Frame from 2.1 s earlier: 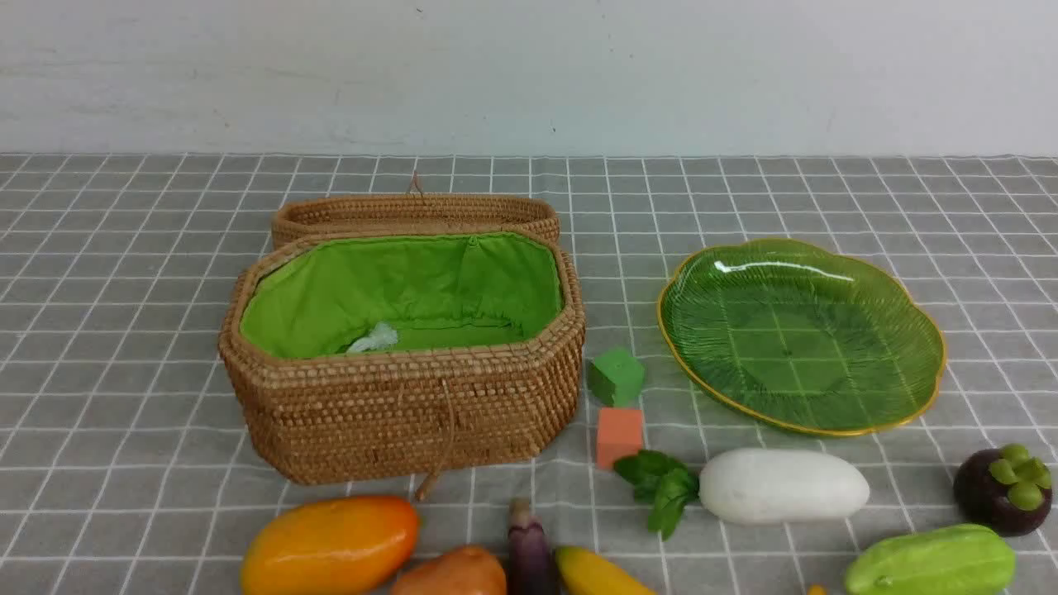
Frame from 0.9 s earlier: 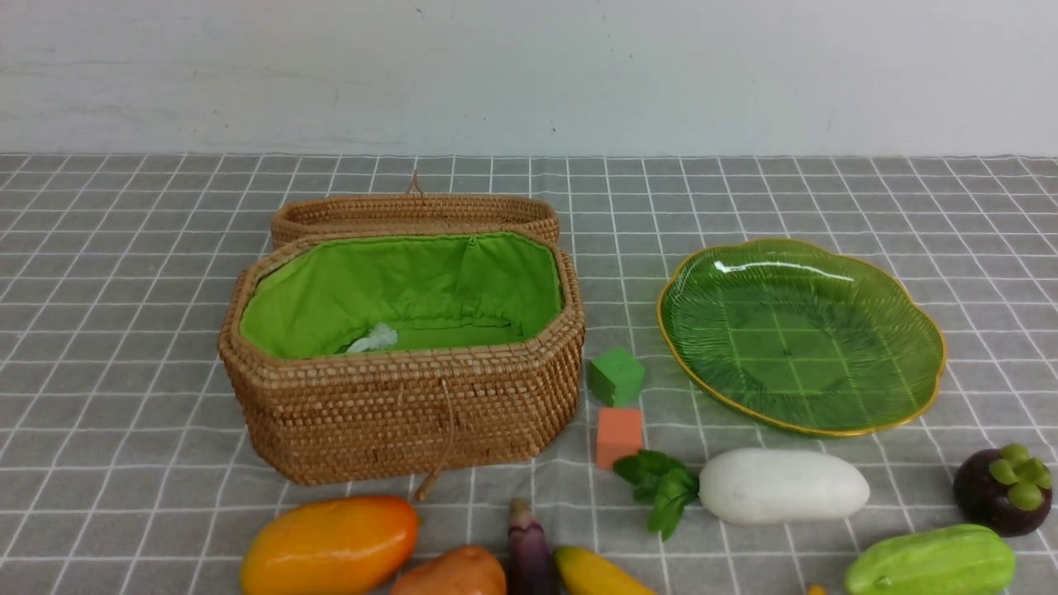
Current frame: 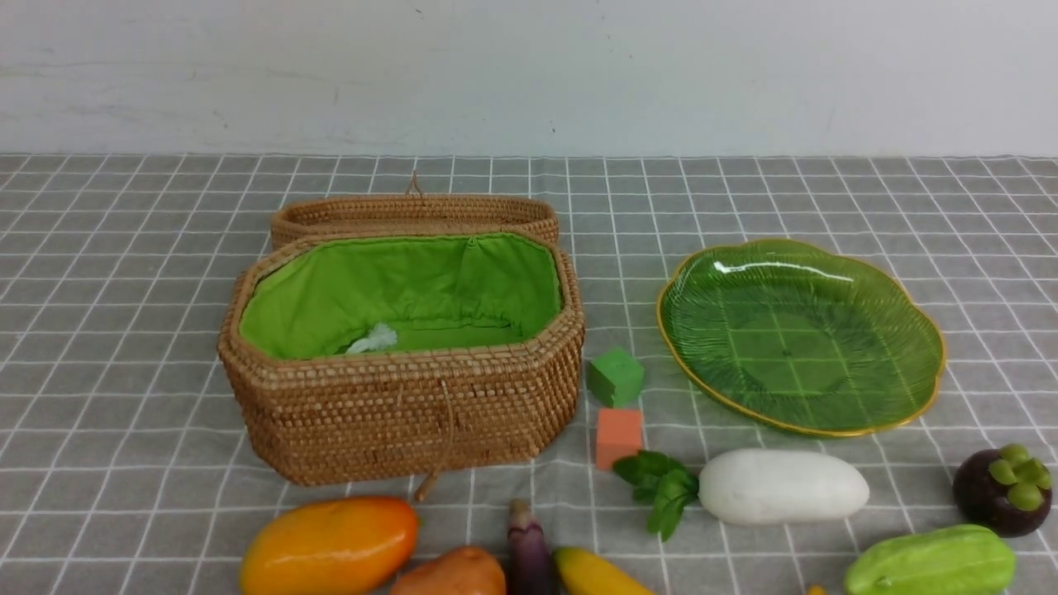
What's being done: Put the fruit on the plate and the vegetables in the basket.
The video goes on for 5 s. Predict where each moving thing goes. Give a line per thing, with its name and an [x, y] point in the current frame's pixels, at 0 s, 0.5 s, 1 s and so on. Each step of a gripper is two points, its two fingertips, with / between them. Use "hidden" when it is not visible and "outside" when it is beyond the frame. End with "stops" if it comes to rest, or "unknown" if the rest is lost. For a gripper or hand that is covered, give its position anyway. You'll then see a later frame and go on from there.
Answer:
orange mango: [331, 547] [331, 547] [331, 547] [331, 547] [331, 547] [331, 547] [336, 541] [343, 533] [358, 531] [389, 526] [548, 437]
robot's left gripper: outside outside outside outside [40, 439]/[87, 431] [218, 492]/[257, 522] [288, 485]/[339, 567] [313, 523]/[352, 590] [300, 542]/outside [318, 556]/outside [521, 318]/[582, 355]

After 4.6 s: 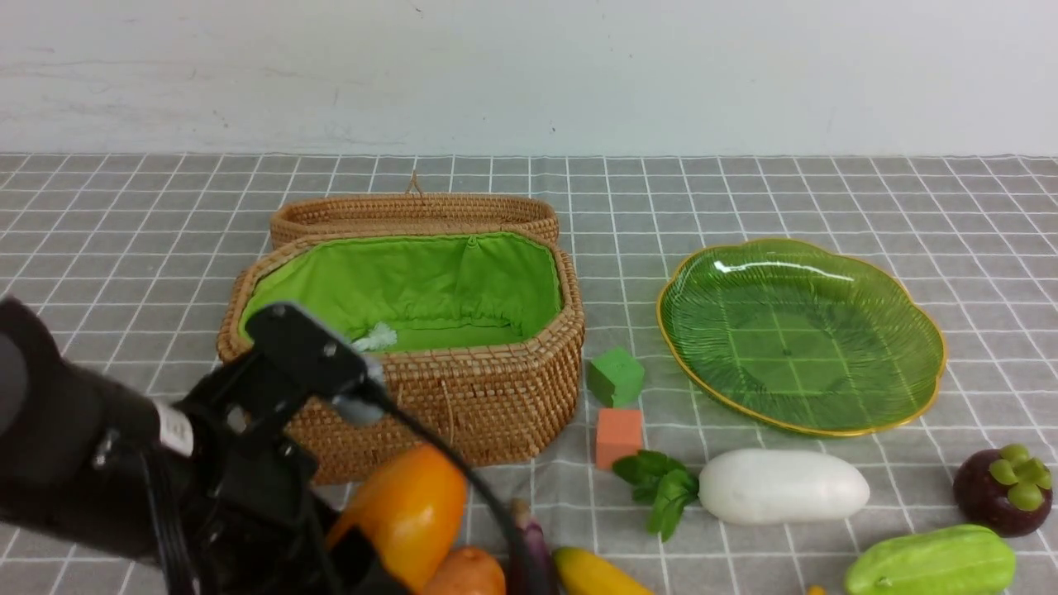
orange mango: [393, 526] [572, 423] [750, 320] [813, 296] [807, 319] [806, 329] [805, 331] [807, 333] [809, 335] stops
robot's left gripper: [334, 546]/outside [556, 277]/[618, 307] [807, 253]/[872, 287] [781, 307]/[837, 342] [777, 305]/[840, 344] [770, 280]/[831, 323] [426, 135]/[496, 182] [327, 535]/[411, 558] [355, 561]/[429, 593] [396, 559]/outside [414, 590]/outside

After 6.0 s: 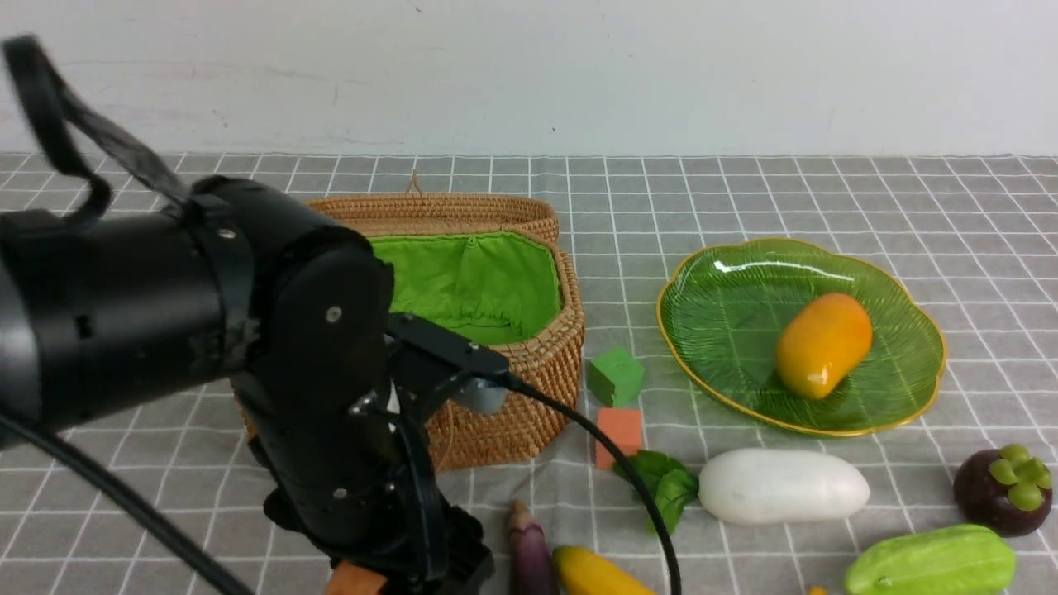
brown potato: [393, 590] [380, 490] [375, 305] [355, 207] [389, 298] [397, 339] hidden [390, 337] hidden [384, 342] [384, 342]
purple eggplant: [532, 575] [532, 575] [532, 575] [532, 575] [532, 575] [532, 575] [532, 575] hidden [410, 421] [407, 294] hidden
robot's left gripper: [363, 554]/outside [344, 433]/[426, 484] [333, 283]/[418, 326] [334, 192]/[410, 208] [351, 262]/[429, 275] [381, 321]/[472, 345] [482, 566]/[574, 586] outside [361, 257]/[422, 251] [333, 234]/[419, 209] [92, 128]/[116, 127]

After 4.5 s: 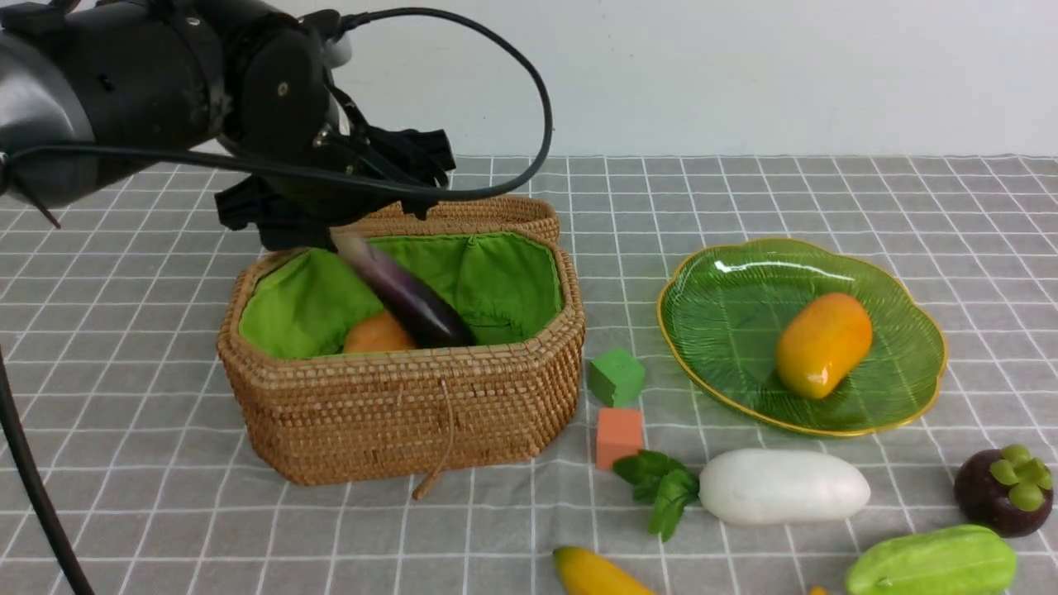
robot's left gripper: [333, 234]/[419, 209] [92, 128]/[116, 127] outside outside outside outside outside outside stops

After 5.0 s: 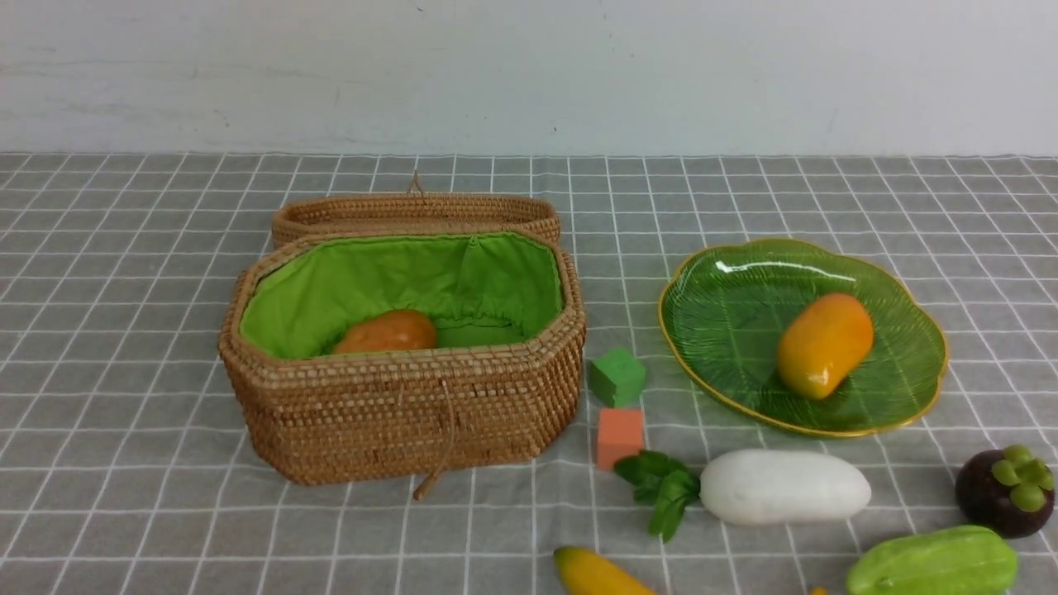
yellow banana: [661, 592] [661, 592] [661, 592] [663, 592] [688, 548] [835, 309] [797, 310] [759, 311] [766, 338] [769, 355] [769, 355]
robot's right gripper: outside outside [868, 499]/[905, 480] outside/[696, 578] outside [783, 325]/[819, 308] [745, 285]/[776, 298] [721, 287]/[777, 318] [860, 326]/[931, 356] [912, 504]/[1000, 550] [901, 522]/outside

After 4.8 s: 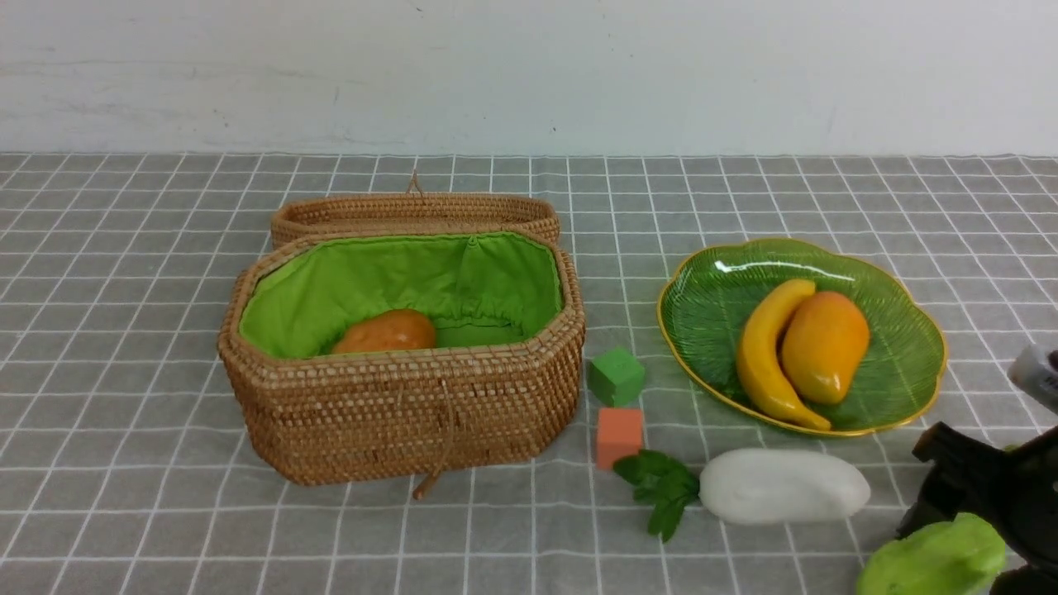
light green gourd: [932, 562] [941, 564] [896, 516] [588, 232] [406, 257] [442, 305] [458, 302] stops
white radish with green leaves: [760, 488] [760, 488] [760, 488] [760, 488] [760, 488] [760, 488] [760, 488] [733, 463] [663, 400] [568, 329] [415, 241]
robot's right gripper: [901, 524]/[985, 587] [905, 529]/[972, 588] [856, 481]/[911, 518] [460, 153]/[516, 144] [359, 229]/[407, 206] [381, 278]/[436, 235] [732, 340]/[760, 283] [772, 505]/[767, 430] [769, 556]/[762, 488] [549, 329]/[556, 257] [419, 312]/[440, 251]

